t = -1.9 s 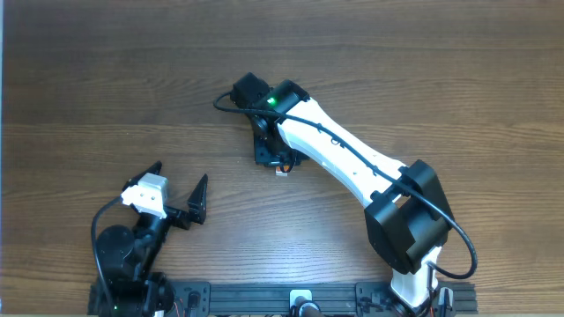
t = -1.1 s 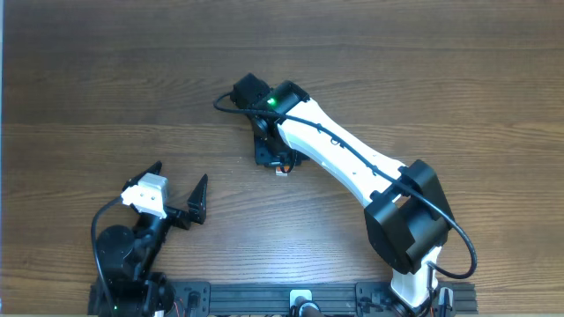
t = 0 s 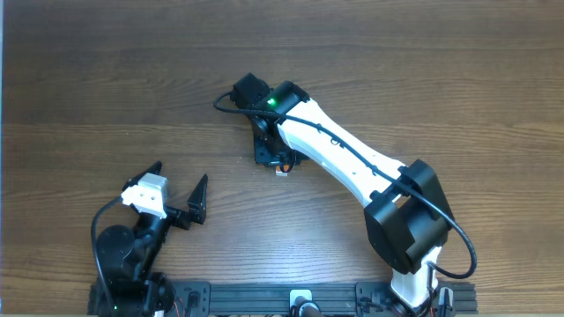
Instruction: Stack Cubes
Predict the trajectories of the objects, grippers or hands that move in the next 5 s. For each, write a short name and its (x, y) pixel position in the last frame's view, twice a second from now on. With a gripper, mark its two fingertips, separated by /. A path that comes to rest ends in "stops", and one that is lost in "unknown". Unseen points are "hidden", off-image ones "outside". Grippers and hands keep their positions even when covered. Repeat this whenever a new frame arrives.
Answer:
robot's right gripper: (278, 160)/(286, 159) (278, 160)/(286, 159) (276, 160)/(288, 159) (269, 160)/(296, 158) (262, 151)/(305, 146) (258, 104)/(302, 100) (263, 124)/(301, 119) (269, 120)/(305, 118) (271, 121)/(301, 119) (280, 123)/(291, 122) (282, 123)/(289, 123)

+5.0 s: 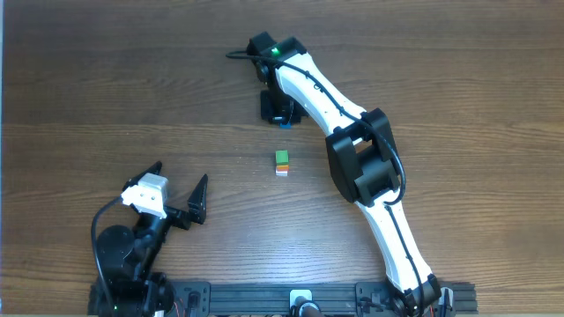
robot's right gripper: (282, 123)/(289, 123) (277, 101)/(285, 100) (281, 112)/(289, 111) (293, 151)/(301, 150) (284, 157)/(292, 156) (278, 158)/(286, 156) stops

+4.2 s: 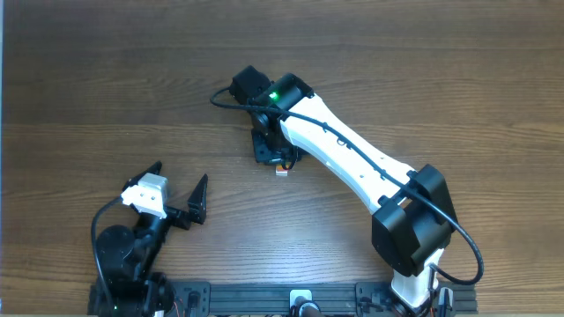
robot's right gripper: (277, 158)/(285, 157) (277, 158)/(285, 157) (278, 158)/(286, 156) (278, 158)/(286, 156) (277, 158)/(287, 156) (271, 159)/(294, 154) (254, 143)/(297, 132) (341, 49)/(401, 34) (430, 85)/(494, 82) (386, 134)/(438, 126) (402, 146)/(457, 145)

